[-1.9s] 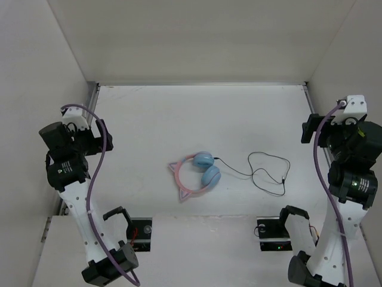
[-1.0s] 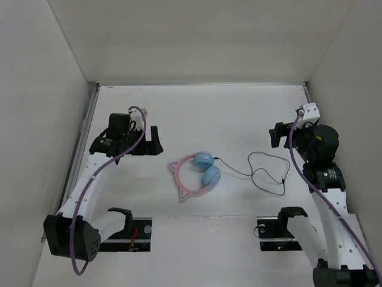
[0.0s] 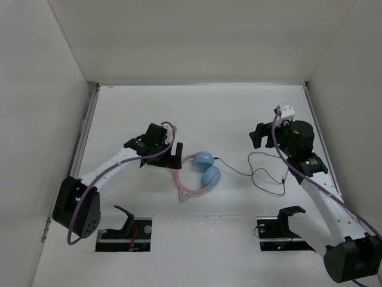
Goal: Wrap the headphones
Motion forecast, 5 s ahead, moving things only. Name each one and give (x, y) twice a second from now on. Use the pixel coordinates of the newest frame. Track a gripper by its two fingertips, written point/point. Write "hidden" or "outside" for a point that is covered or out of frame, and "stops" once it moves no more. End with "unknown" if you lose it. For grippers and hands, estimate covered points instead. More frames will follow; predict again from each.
pink and blue cat-ear headphones: (196, 174) (196, 174) (198, 174) (195, 162) (196, 160) (201, 161) (204, 157) (187, 109) (183, 97) (177, 78) (163, 55)
thin black headphone cable: (263, 172) (263, 172) (264, 175) (263, 176) (263, 176) (265, 177) (266, 177) (255, 156) (248, 153) (237, 144) (221, 127)
robot's left gripper: (162, 163)/(180, 167) (168, 169)/(183, 173) (173, 172)/(179, 174) (176, 154)/(180, 155) (178, 155)/(185, 157) (183, 157)/(185, 158) (186, 154)/(188, 154) (165, 107)/(167, 107) (163, 97)/(165, 97) (154, 74)/(157, 74) (145, 50)/(147, 50)
robot's right gripper: (250, 133)/(268, 127) (251, 130)/(270, 126) (258, 125)/(277, 122) (263, 123)/(283, 121) (265, 122)/(285, 120) (268, 121)/(288, 120) (263, 123)/(283, 120) (235, 121)/(252, 111) (204, 119)/(218, 106) (201, 131)/(208, 121) (199, 135)/(202, 128)

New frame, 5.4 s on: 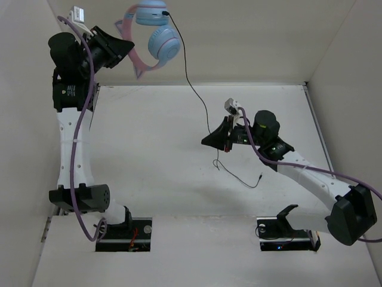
pink and blue cat-ear headphones: (150, 37) (163, 59) (177, 94) (197, 111) (215, 113) (219, 100) (223, 76) (229, 58) (229, 45) (222, 32) (212, 27)
thin black headphone cable: (207, 114) (211, 118) (227, 117) (236, 108) (239, 100) (238, 93) (235, 84) (233, 79) (230, 77) (226, 72) (218, 75)
robot's left gripper: (131, 44)/(132, 42) (135, 60)/(138, 58) (152, 87)/(154, 87) (183, 110)/(185, 111) (195, 101)/(198, 102) (197, 90)/(199, 91) (200, 61)/(202, 61) (208, 54)/(210, 54) (203, 39)/(205, 38) (194, 28)/(197, 27) (182, 21)/(185, 21)
robot's right gripper: (201, 141)/(201, 141) (202, 123)/(202, 123) (232, 71)/(232, 71) (238, 49)/(238, 49) (248, 58)/(248, 58) (252, 62)/(252, 62) (234, 72)/(234, 72) (217, 82)/(217, 82) (212, 95)/(212, 95) (203, 108)/(203, 107) (202, 114)/(202, 113)

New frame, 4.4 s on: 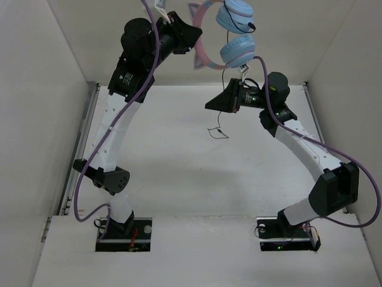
pink and blue cat-ear headphones: (224, 33) (214, 28) (204, 22) (196, 19) (196, 25) (204, 55) (210, 85) (213, 96) (219, 105) (225, 110) (229, 113)
thin black headphone cable: (227, 72) (220, 74) (213, 77) (207, 81) (207, 82) (214, 91) (223, 99) (226, 100) (233, 105) (240, 111) (244, 113)
robot's left gripper: (197, 29)/(199, 29) (184, 23)/(187, 22) (170, 17)/(173, 16) (160, 16)/(163, 15) (160, 19)/(163, 19) (176, 52)/(179, 53) (186, 78)/(188, 79) (191, 83)/(193, 84) (201, 96)/(203, 97) (206, 101)/(209, 102) (210, 103)/(212, 104)
robot's right gripper: (205, 105)/(205, 105) (202, 113)/(202, 113) (199, 120)/(199, 119) (196, 124)/(196, 124) (198, 124)/(198, 124) (205, 116)/(205, 116) (226, 100)/(226, 100) (235, 78)/(235, 78) (240, 73)/(240, 73) (248, 71)/(248, 71) (252, 74)/(253, 73)

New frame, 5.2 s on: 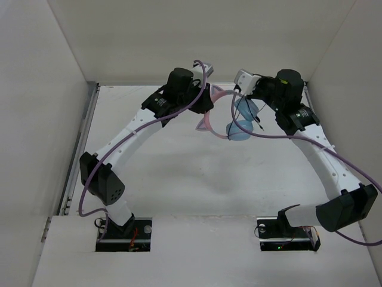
pink and blue cat-ear headphones: (230, 114) (231, 116) (231, 109) (236, 104) (236, 96) (236, 81) (239, 70) (237, 68) (240, 70) (242, 66) (241, 61)
thin black headphone cable: (246, 114) (245, 116) (245, 111) (245, 108) (245, 100) (243, 83) (242, 73) (242, 72) (242, 75) (243, 71) (241, 69)
robot's left gripper: (211, 105)/(213, 106) (212, 106)/(214, 107) (214, 96)/(216, 97) (217, 92)/(219, 93) (217, 85)/(219, 86) (216, 71)/(218, 72) (220, 64)/(222, 64) (216, 62)/(218, 62) (221, 63)/(223, 63) (222, 56)/(224, 57) (222, 54)/(224, 54)
robot's right gripper: (254, 76)/(255, 75) (254, 85)/(254, 84) (245, 94)/(245, 93) (243, 90)/(244, 89) (240, 94)/(243, 92) (237, 100)/(240, 99) (232, 100)/(234, 99) (240, 97)/(242, 95) (231, 100)/(233, 98) (228, 103)/(230, 102) (214, 116)/(214, 116)

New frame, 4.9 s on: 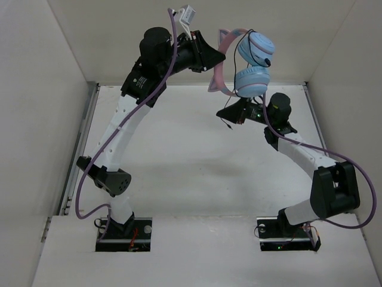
pink and blue cat-ear headphones: (243, 63) (235, 55) (222, 51) (218, 62) (214, 73) (220, 86) (224, 97) (227, 109) (230, 118) (232, 121) (234, 125)
thin black headphone cable: (242, 70) (236, 67) (229, 65) (227, 72) (225, 79) (230, 87) (235, 95) (239, 106) (240, 118) (242, 122) (243, 127)
robot's left gripper: (222, 55)/(224, 55) (213, 48)/(215, 48) (196, 48)/(198, 48) (193, 51)/(195, 51) (190, 69)/(193, 69) (197, 80)/(200, 81) (204, 91)/(207, 92) (209, 101)/(211, 102) (212, 110)/(214, 111) (215, 113)/(218, 113) (217, 116)/(219, 117)
robot's right gripper: (216, 113)/(217, 113) (213, 119)/(213, 119) (217, 119)/(217, 119) (219, 129)/(219, 129) (237, 112)/(237, 112) (237, 96)/(237, 96) (237, 93)/(237, 93) (238, 98)/(238, 97) (240, 108)/(240, 106) (237, 115)/(237, 114) (238, 110)/(237, 107)

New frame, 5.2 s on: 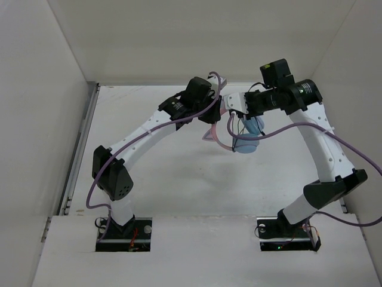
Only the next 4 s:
pink and blue cat-ear headphones: (235, 127) (235, 127) (229, 125) (217, 122) (205, 123) (197, 124) (197, 128) stops
thin black headphone cable: (243, 129) (242, 129) (237, 126) (223, 121) (209, 121) (200, 122) (199, 125) stops
robot's left gripper: (217, 117)/(220, 118) (218, 117)/(220, 118) (216, 117)/(218, 118) (198, 113)/(200, 113) (185, 118)/(187, 118) (178, 122)/(180, 122) (177, 122)/(184, 122) (168, 109)/(177, 108) (91, 100)/(117, 99)
robot's right gripper: (237, 111)/(237, 108) (238, 108)/(238, 105) (245, 102)/(245, 98) (251, 87)/(259, 80) (252, 88)/(261, 82) (254, 91)/(263, 85) (254, 92)/(264, 86) (258, 95)/(268, 89) (293, 110)/(312, 108)

